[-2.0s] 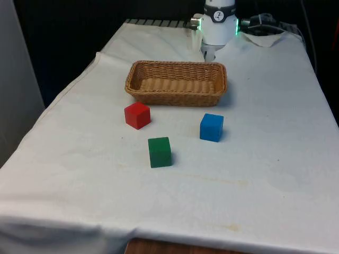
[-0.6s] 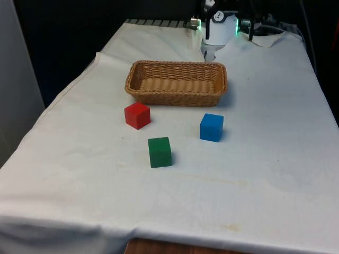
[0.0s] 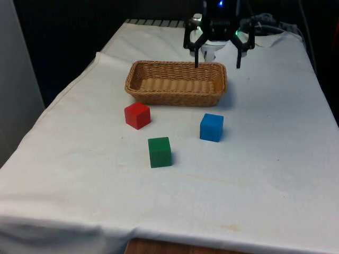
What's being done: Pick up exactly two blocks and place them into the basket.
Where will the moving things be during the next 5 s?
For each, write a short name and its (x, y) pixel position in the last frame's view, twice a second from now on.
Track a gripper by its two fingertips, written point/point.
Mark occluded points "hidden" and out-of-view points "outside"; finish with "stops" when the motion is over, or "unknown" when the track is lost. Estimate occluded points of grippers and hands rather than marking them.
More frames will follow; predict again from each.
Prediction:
blue cube: (211, 128) (211, 128) (211, 128) (210, 128) (209, 128) (210, 114) (211, 100) (210, 81) (207, 59) (203, 53) (203, 65)
black two-finger gripper: (197, 67)/(238, 68) (192, 89)/(231, 91) (193, 102)/(228, 104) (194, 116)/(224, 118) (194, 129)/(221, 132) (197, 116)/(222, 118) (199, 103)/(223, 104) (199, 84)/(221, 84) (196, 62)/(218, 61) (193, 57)/(214, 56) (193, 67)/(213, 66)

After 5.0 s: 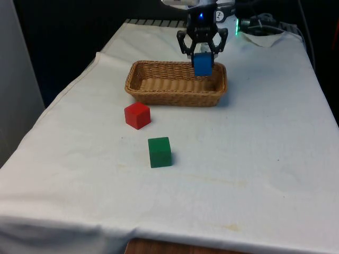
blue cube: (203, 65) (199, 79) (201, 81) stops
black two-finger gripper: (193, 67)/(213, 66) (189, 80)/(209, 80) (185, 79)/(213, 79) (184, 71)/(217, 70) (185, 60)/(220, 56) (186, 48)/(223, 42) (186, 43)/(225, 36) (185, 47)/(226, 41) (183, 60)/(226, 54) (178, 81)/(221, 75) (165, 101)/(208, 95)

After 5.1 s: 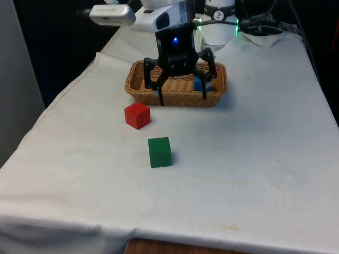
green cube: (160, 152) (160, 152) (160, 152) (160, 152) (159, 153) (157, 153) (156, 136) (155, 120) (155, 103) (154, 86) (155, 71)
black two-finger gripper: (162, 105)/(204, 98) (156, 119)/(199, 112) (148, 140)/(192, 135) (136, 152)/(177, 148) (141, 157)/(173, 153) (145, 162)/(169, 159) (144, 145)/(169, 142) (143, 128)/(168, 125) (142, 111)/(168, 107) (142, 94)/(168, 90) (143, 79)/(168, 75)

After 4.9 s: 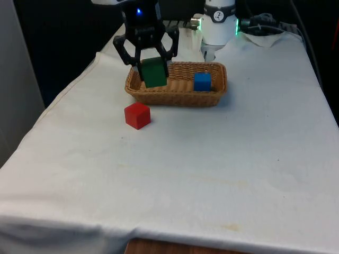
green cube: (154, 72) (156, 65) (158, 62) (156, 60) (155, 60) (154, 62) (153, 65) (153, 67) (154, 68) (158, 75) (162, 81)
black two-finger gripper: (142, 80)/(167, 77) (145, 73)/(169, 69) (147, 69)/(171, 66) (145, 66)/(169, 64) (144, 66)/(167, 64) (143, 67)/(166, 65) (142, 70)/(164, 69) (143, 71)/(164, 71) (144, 71)/(164, 71) (149, 78)/(168, 78) (143, 74)/(173, 78)

